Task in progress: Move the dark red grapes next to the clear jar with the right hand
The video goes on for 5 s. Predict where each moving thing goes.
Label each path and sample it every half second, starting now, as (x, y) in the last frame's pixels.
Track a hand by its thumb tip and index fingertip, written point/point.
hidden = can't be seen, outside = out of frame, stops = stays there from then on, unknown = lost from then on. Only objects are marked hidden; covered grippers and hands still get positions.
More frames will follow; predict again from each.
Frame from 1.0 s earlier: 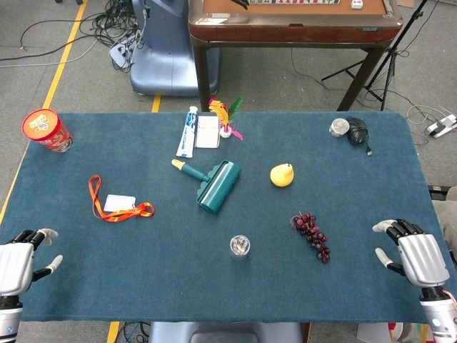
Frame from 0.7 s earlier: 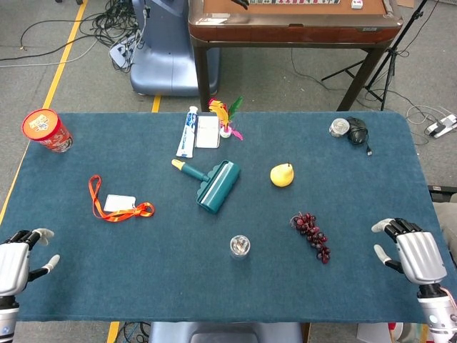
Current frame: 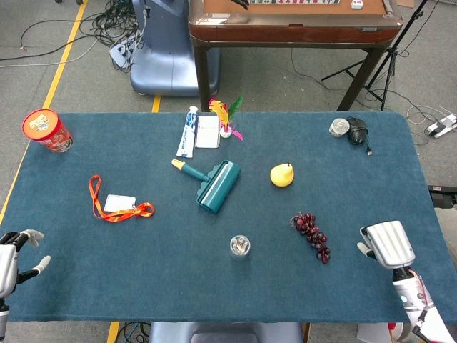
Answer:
dark red grapes: (311, 235) (311, 235) (311, 235) (304, 233) (293, 230) (288, 224) (290, 221) (291, 220) (291, 220) (290, 220) (281, 221)
left robot hand: (49, 257)/(43, 236) (46, 258)/(40, 237) (44, 257)/(37, 237) stops
right robot hand: (358, 244)/(364, 238) (343, 244)/(348, 237) (327, 243)/(331, 235) (314, 235)/(317, 227) (298, 225)/(301, 217) (286, 212)/(290, 205) (295, 216)/(300, 209) (317, 232)/(321, 224) (320, 238)/(324, 230) (310, 232)/(313, 225) (296, 225)/(298, 217)

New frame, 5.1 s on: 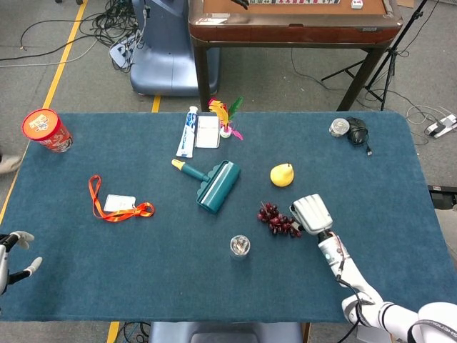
dark red grapes: (278, 221) (266, 222) (264, 227) (264, 227) (264, 227) (261, 225) (258, 220) stops
left robot hand: (41, 258)/(34, 238) (39, 259)/(32, 239) (39, 259)/(32, 239) (41, 259)/(34, 238) (41, 259)/(34, 238) (40, 259)/(33, 239) (40, 259)/(33, 239) (40, 260)/(33, 239) (41, 259)/(34, 239) (45, 258)/(39, 234) (50, 259)/(45, 234)
right robot hand: (293, 224)/(296, 215) (280, 214)/(284, 206) (279, 205)/(284, 197) (286, 225)/(290, 217) (285, 234)/(287, 225) (277, 226)/(279, 217) (271, 212)/(275, 203) (272, 200)/(276, 193) (286, 207)/(288, 198) (354, 237)/(353, 221) (383, 259)/(384, 237)

